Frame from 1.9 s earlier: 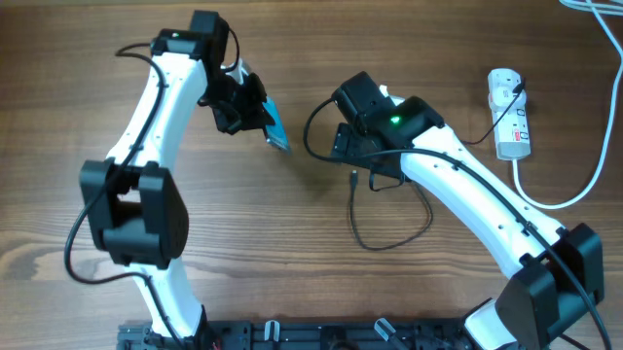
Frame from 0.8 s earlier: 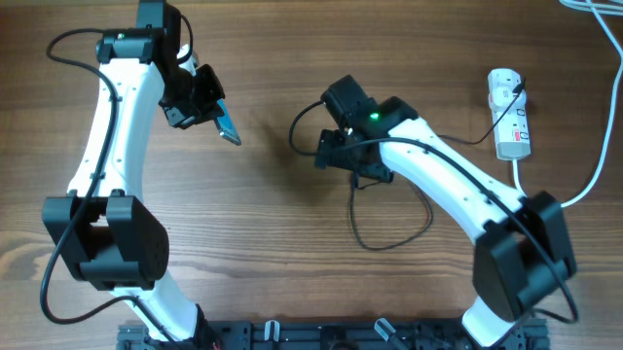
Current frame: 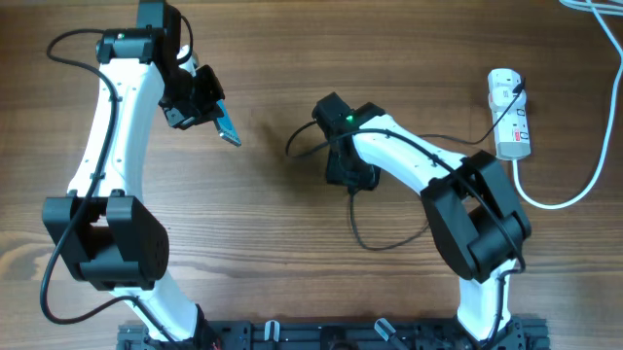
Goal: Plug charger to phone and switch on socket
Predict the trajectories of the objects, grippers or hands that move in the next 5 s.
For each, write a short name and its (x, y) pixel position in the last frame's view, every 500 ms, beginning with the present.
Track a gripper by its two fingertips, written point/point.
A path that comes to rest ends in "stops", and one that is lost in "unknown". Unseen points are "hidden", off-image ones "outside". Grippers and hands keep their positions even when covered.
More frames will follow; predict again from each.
blue-screen smartphone: (222, 117) (222, 117) (222, 117) (222, 117) (222, 117) (222, 117) (224, 117) (281, 87) (328, 67) (334, 72) (336, 76)
black charger cable: (419, 183) (419, 183) (419, 183) (419, 183) (419, 183) (419, 183) (419, 183) (412, 177) (405, 171) (400, 166) (397, 163)
robot's left gripper: (220, 116)/(220, 116) (220, 116)/(220, 116) (220, 116)/(220, 116) (220, 116)/(220, 116) (220, 116)/(220, 116) (220, 116)/(220, 116) (220, 116)/(220, 116) (276, 66)/(276, 66) (328, 78)/(329, 78) (331, 81)/(332, 81) (333, 86)/(333, 86)
robot's right gripper: (342, 182)/(362, 185) (349, 185)/(359, 186) (351, 187)/(359, 187) (351, 187)/(359, 187) (351, 187)/(358, 188) (348, 188)/(356, 189) (351, 190)/(352, 190) (341, 174)/(342, 174) (335, 159)/(335, 159) (330, 154)/(330, 154) (326, 148)/(326, 148)

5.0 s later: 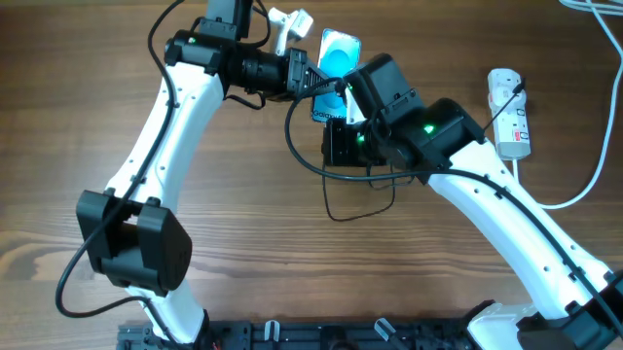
blue-screen smartphone: (336, 76) (336, 76) (337, 76) (338, 77) (338, 76) (338, 76) (338, 75) (336, 75) (335, 75) (336, 77) (317, 100)
robot's left gripper: (333, 86)/(333, 86) (334, 86)/(335, 86) (335, 86)/(335, 86) (335, 87)/(336, 87) (335, 87)/(336, 87) (335, 86)/(336, 86) (336, 86)/(336, 86) (335, 86)/(335, 86) (334, 86)/(334, 86) (332, 86)/(333, 86) (308, 93)/(308, 93)
robot's right gripper: (326, 148)/(326, 148) (329, 149)/(330, 149) (326, 148)/(327, 148) (328, 151)/(329, 151) (328, 149)/(329, 149) (327, 148)/(328, 148) (328, 147)/(328, 147) (328, 147)/(329, 147) (327, 143)/(327, 143) (327, 132)/(334, 132) (328, 155)/(377, 158)

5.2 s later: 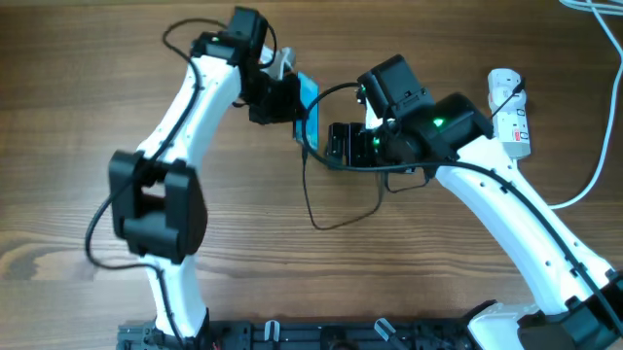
blue-screen smartphone: (307, 111) (318, 125) (320, 135) (317, 139) stops
robot's left gripper: (306, 117)/(307, 116) (319, 133)/(319, 132) (320, 142)/(325, 141) (302, 149)/(327, 144) (257, 142)/(299, 135) (230, 90)/(278, 81) stops
robot's right gripper: (327, 155)/(377, 158) (327, 159)/(377, 163) (327, 160)/(376, 165) (331, 158)/(380, 163) (413, 123)/(462, 142) (542, 91)/(579, 129) (537, 111)/(575, 141) (531, 114)/(568, 141) (526, 112)/(562, 138) stops

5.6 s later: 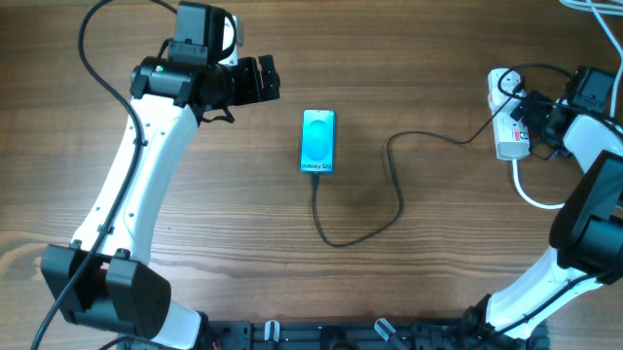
robot's right gripper: (521, 112)/(558, 137) (545, 102)/(586, 139) (539, 172)/(566, 221) (543, 173)/(557, 226) (529, 172)/(559, 218) (528, 172)/(560, 217) (495, 184)/(538, 213) (491, 185)/(537, 205) (455, 177)/(507, 175) (458, 171)/(506, 174) (452, 177)/(506, 177)

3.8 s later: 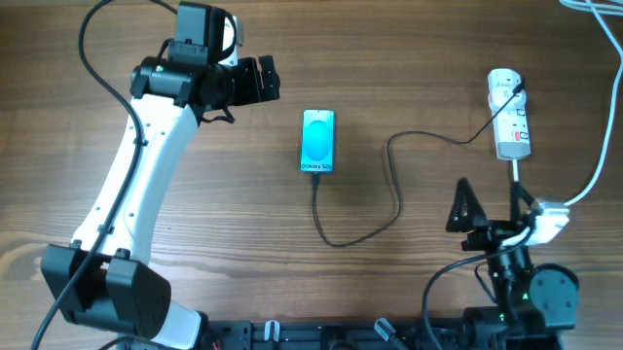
robot's left gripper: (230, 90)/(278, 82) (230, 90)/(278, 82) (230, 90)/(278, 82) (230, 90)/(278, 82) (230, 90)/(278, 82) (230, 90)/(278, 82) (230, 90)/(278, 82) (223, 121)/(272, 112) (220, 172)/(267, 167) (205, 201)/(249, 197) (195, 202)/(241, 205)

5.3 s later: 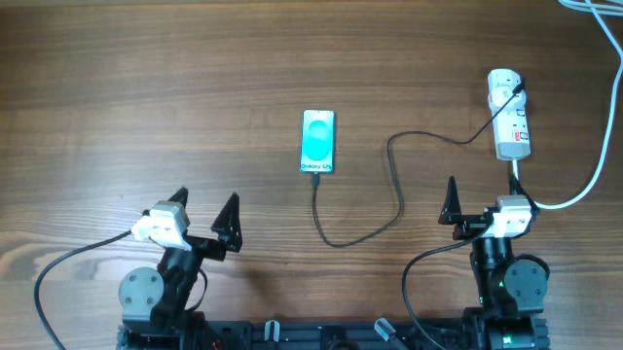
robot's left gripper: (187, 190)/(234, 195) (180, 174)/(229, 182) (171, 185)/(223, 187) (160, 186)/(214, 186) stops

